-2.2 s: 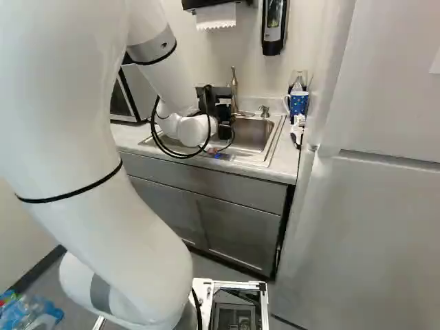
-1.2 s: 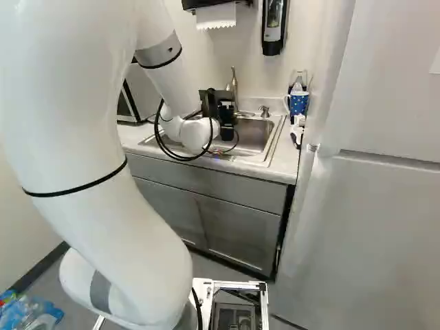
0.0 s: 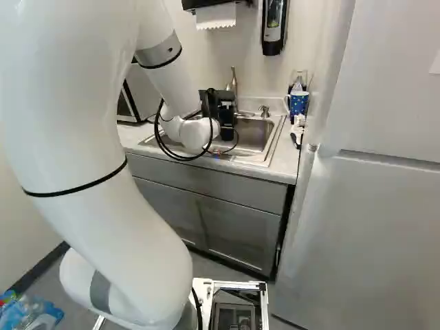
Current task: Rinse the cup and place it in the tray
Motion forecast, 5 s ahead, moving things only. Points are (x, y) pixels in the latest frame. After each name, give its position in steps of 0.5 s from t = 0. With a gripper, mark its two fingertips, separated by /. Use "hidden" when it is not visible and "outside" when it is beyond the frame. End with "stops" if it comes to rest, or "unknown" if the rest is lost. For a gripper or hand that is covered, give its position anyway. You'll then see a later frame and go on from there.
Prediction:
dark blue cup: (225, 123) (225, 123) (225, 123) (225, 123) (225, 123) (225, 123) (225, 123) (221, 123) (211, 122) (201, 116) (197, 110)
black robot gripper: (217, 118)/(236, 120) (217, 118)/(236, 120) (217, 118)/(236, 120) (217, 118)/(236, 120) (217, 118)/(236, 120) (217, 118)/(236, 120) (216, 118)/(235, 120) (212, 118)/(231, 120) (203, 117)/(222, 118) (192, 111)/(212, 113) (188, 105)/(208, 107)

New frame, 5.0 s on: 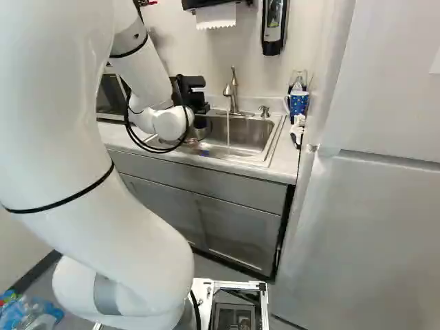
dark blue cup: (197, 110) (190, 105) (186, 101) stops
black robot gripper: (188, 105)/(208, 107) (181, 101)/(201, 102) (178, 97)/(197, 101) (178, 93)/(196, 103) (179, 91)/(194, 105) (182, 89)/(191, 107) (184, 89)/(189, 108) (186, 89)/(187, 109) (189, 90)/(185, 109) stops

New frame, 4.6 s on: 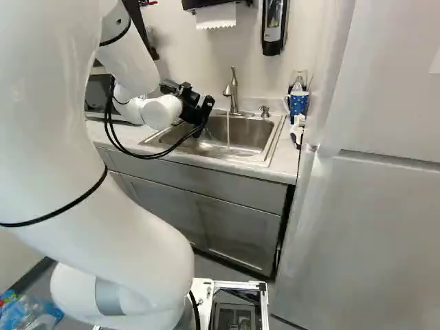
black robot gripper: (192, 91)/(181, 109) (192, 91)/(181, 109) (192, 91)/(181, 109) (191, 91)/(182, 109) (189, 90)/(184, 109) (187, 89)/(186, 109) (185, 89)/(189, 108) (182, 89)/(191, 108) (180, 90)/(194, 106) (178, 92)/(196, 103) (177, 95)/(197, 100)

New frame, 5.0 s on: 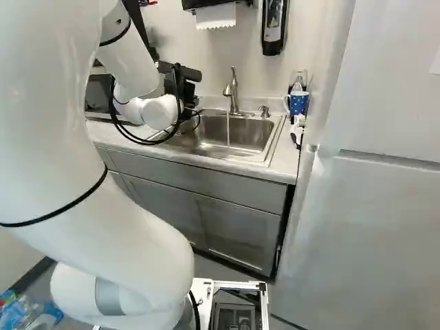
dark blue cup: (185, 100) (185, 100) (183, 99) (178, 98) (172, 97) (171, 99) (169, 100) (170, 103) stops
black robot gripper: (177, 95)/(197, 100) (176, 97)/(197, 98) (174, 96)/(194, 97) (169, 95)/(189, 95) (163, 93)/(183, 93) (162, 95)/(181, 95) (161, 97)/(180, 97) (162, 100)/(180, 100) (162, 101)/(180, 101) (160, 102)/(181, 102) (158, 101)/(185, 100)

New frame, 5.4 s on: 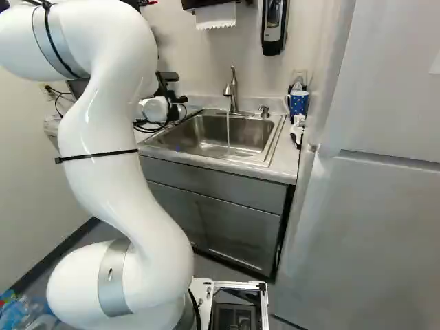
black robot gripper: (156, 100)/(187, 99) (155, 93)/(185, 92) (154, 86)/(185, 85) (155, 79)/(187, 78) (158, 71)/(189, 70) (160, 65)/(192, 65) (165, 61)/(197, 61) (172, 58)/(204, 58) (181, 56)/(214, 57) (191, 54)/(223, 55) (200, 54)/(231, 56)

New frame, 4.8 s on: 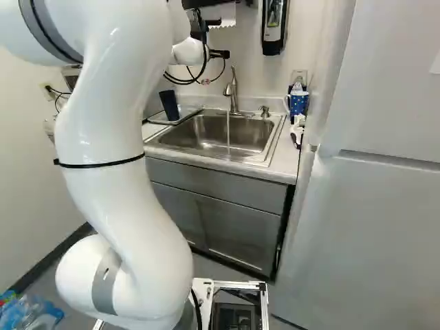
black robot gripper: (197, 53)/(229, 54) (202, 56)/(232, 58) (204, 59)/(234, 61) (204, 61)/(234, 63) (202, 62)/(233, 64) (198, 63)/(230, 65) (197, 63)/(229, 65) (200, 63)/(235, 66) (207, 65)/(243, 67) (209, 70)/(247, 73) (208, 77)/(249, 81)

